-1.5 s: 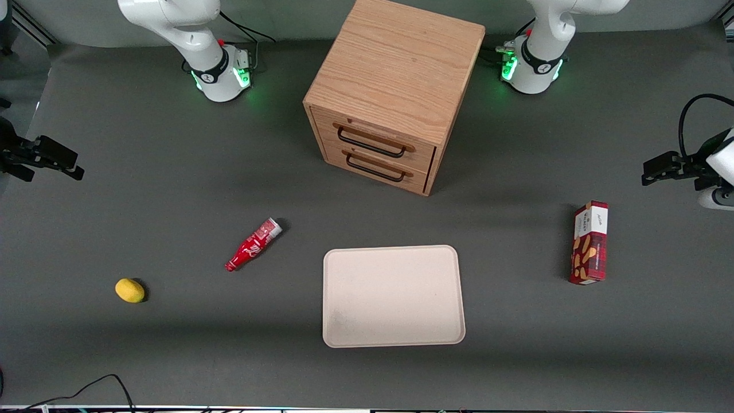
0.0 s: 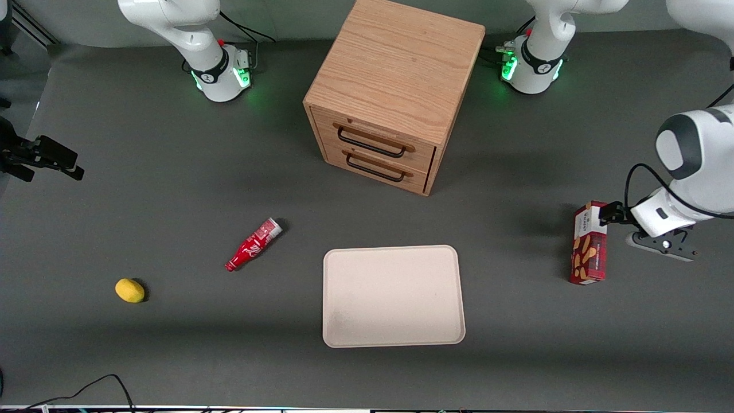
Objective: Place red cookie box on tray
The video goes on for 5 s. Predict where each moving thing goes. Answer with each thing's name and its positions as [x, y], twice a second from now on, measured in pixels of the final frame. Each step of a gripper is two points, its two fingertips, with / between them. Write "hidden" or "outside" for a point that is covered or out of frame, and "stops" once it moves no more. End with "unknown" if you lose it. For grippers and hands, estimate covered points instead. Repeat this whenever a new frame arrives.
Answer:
red cookie box: [589, 242] [589, 242] [589, 242] [589, 242] [590, 241] [592, 237] [620, 215] [597, 213] [554, 231] [504, 256] [453, 282]
gripper: [602, 223]/[640, 233] [585, 234]/[619, 242] [576, 241]/[608, 248] [579, 244]/[601, 248] [584, 245]/[594, 247] [585, 241]/[596, 244] [623, 215]/[635, 218] [616, 206]/[631, 208] [486, 261]/[499, 260] [446, 294]/[458, 293] [438, 293]/[449, 292]

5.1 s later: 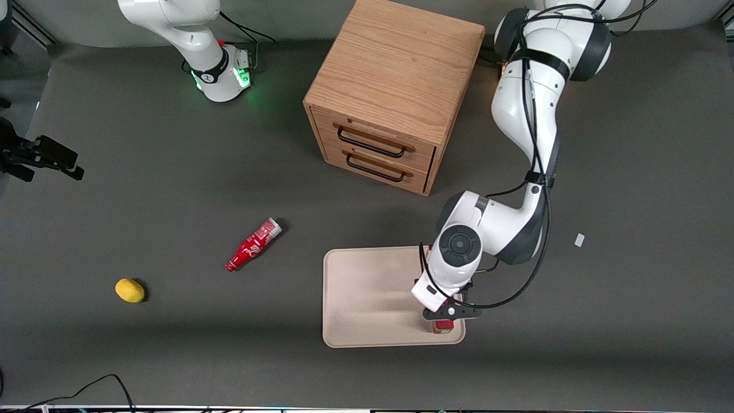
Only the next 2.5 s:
gripper: [434, 292]/[445, 292] [426, 293]/[446, 292] [426, 290]/[461, 287] [496, 273]/[540, 272] [562, 219]/[608, 221] [636, 179]/[687, 183]

